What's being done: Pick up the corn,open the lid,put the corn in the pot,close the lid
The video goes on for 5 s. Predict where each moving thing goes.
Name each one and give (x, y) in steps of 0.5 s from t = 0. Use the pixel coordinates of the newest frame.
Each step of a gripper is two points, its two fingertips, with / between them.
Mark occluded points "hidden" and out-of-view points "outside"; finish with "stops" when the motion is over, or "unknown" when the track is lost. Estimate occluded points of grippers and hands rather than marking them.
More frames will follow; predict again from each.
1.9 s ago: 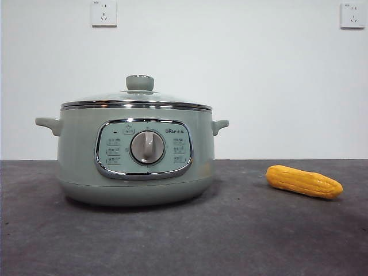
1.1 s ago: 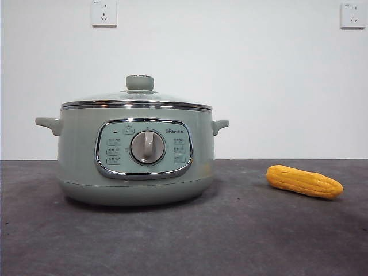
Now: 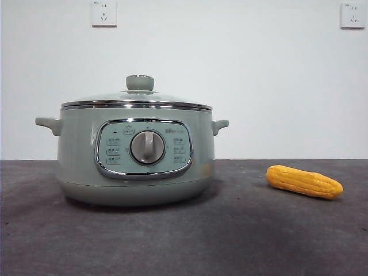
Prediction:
yellow corn cob: (304, 182) (304, 182) (304, 182) (304, 182) (304, 182) (312, 156) (336, 54) hidden hidden hidden hidden
glass pot lid with knob: (136, 97) (136, 97) (136, 97) (136, 97) (136, 97) (136, 97) (136, 97) (136, 97) (136, 97) (136, 97) (129, 74)
left gripper: outside (19, 68)/(22, 62) (41, 38)/(45, 32) (51, 11)/(55, 5) (52, 14)/(56, 8) (61, 30)/(69, 22) (80, 46)/(103, 29) (117, 78)/(154, 66) (124, 86)/(160, 78) (130, 84)/(154, 80) (122, 57)/(144, 55)
right gripper: outside (358, 65)/(364, 71) (310, 83)/(353, 105) (280, 150)/(328, 156) (278, 183)/(320, 183) (300, 162)/(323, 155) (326, 61)/(353, 50) outside outside outside outside

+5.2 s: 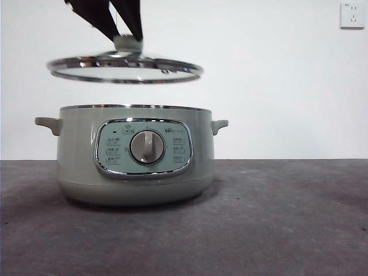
yellow corn cob: hidden (206, 40) (147, 107) hidden hidden hidden hidden hidden hidden hidden hidden
glass pot lid with knob: (125, 62) (48, 20) (17, 4) (15, 6) (16, 5) (36, 5) (94, 58) (123, 86) (134, 94) (137, 97) (137, 97)
left gripper: (118, 44)/(140, 41) outside outside outside outside outside (101, 48)/(124, 45) (119, 69)/(140, 67) (129, 81)/(149, 78) (130, 79)/(153, 75) (121, 63)/(159, 51)
right gripper: outside (190, 44)/(218, 41) (131, 112)/(154, 111) (110, 143)/(140, 147) (108, 135)/(156, 145) (216, 2)/(232, 5) outside outside outside outside outside

